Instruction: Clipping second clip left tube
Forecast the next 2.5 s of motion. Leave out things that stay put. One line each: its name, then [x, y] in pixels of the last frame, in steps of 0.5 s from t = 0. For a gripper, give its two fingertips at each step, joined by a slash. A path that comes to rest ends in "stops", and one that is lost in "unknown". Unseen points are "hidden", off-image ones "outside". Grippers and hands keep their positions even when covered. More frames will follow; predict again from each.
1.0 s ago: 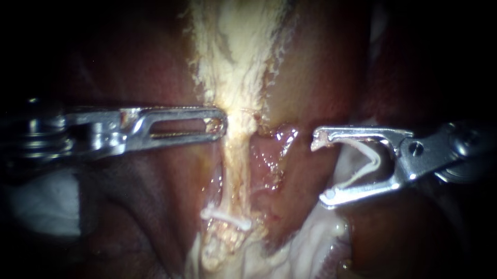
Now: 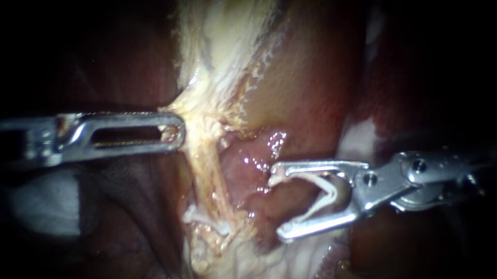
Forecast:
white surgical clip: [308, 201] [255, 215] [232, 216] [213, 219] [200, 222] [197, 215]
pale yellow tissue tube: [208, 182] [205, 183] [199, 183] stops
right gripper: [272, 171]/[280, 236] [224, 189]/[228, 246] [205, 191]/[207, 245] [191, 194]/[185, 250] [176, 201]/[176, 253] [170, 208]/[168, 219]

